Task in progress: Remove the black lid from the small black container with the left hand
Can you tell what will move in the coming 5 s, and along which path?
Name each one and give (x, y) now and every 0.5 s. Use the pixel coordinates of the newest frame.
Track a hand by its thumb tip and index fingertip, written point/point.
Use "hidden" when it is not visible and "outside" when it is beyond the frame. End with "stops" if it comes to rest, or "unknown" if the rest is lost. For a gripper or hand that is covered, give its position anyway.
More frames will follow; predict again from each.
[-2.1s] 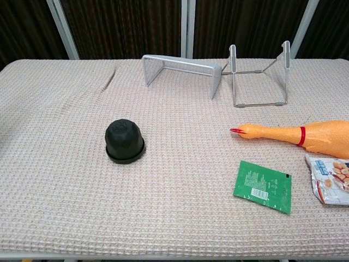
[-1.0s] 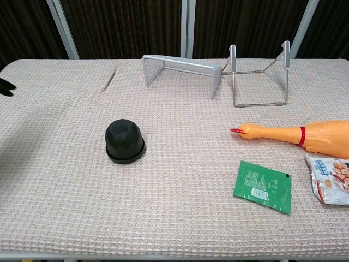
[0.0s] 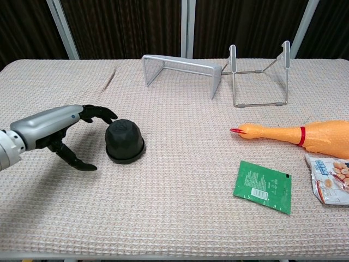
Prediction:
black dice cup lid: (124, 139) (124, 139) (124, 139) (124, 139) (124, 138) (123, 133) (110, 103) (83, 45) (71, 12) hidden (94, 67)
round black dice tray: (125, 148) (125, 148) (125, 148) (125, 148) (126, 147) (125, 142) (112, 112) (86, 56) (74, 23) hidden (97, 77)
left robot hand: (97, 168)/(117, 117) (109, 167)/(128, 118) (118, 165)/(136, 118) (121, 164)/(139, 117) (124, 162)/(141, 118) (125, 157)/(141, 118) (113, 128)/(127, 91) (85, 74)/(100, 35) (71, 38)/(87, 0) outside (97, 92)/(108, 56)

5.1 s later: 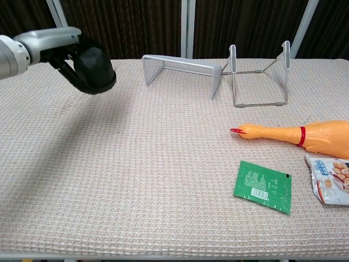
black dice cup lid: (94, 67) (98, 58) (103, 54) (105, 58) (80, 43) (113, 68) (123, 74) (116, 67) (120, 71) (111, 100) (112, 114)
round black dice tray: (97, 77) (101, 68) (106, 64) (107, 68) (82, 53) (115, 79) (126, 85) (119, 79) (123, 82) (113, 109) (114, 122)
left robot hand: (97, 92)/(108, 56) (100, 84)/(113, 46) (104, 80)/(118, 41) (105, 84)/(119, 44) (82, 66)/(93, 34) (112, 94)/(126, 54) (122, 100)/(136, 58) (117, 94)/(130, 53) (122, 98)/(132, 54) (112, 124)/(124, 87) (113, 137)/(125, 101)

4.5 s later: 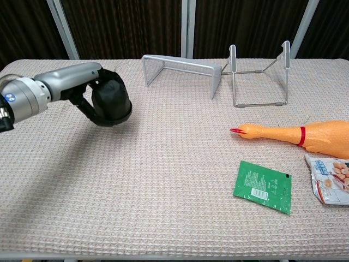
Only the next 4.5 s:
black dice cup lid: (111, 100) (112, 114) (114, 123) (115, 124) (115, 121) (103, 103) (92, 98) (88, 102) stops
round black dice tray: (113, 109) (114, 122) (115, 131) (117, 133) stops
left robot hand: (112, 124)/(124, 87) (113, 137)/(125, 101) (113, 145)/(128, 108) (113, 142)/(130, 106) (113, 135)/(129, 101) (103, 117)/(115, 85) (88, 106)/(99, 72) (57, 95)/(67, 50) (23, 78)/(31, 26) outside

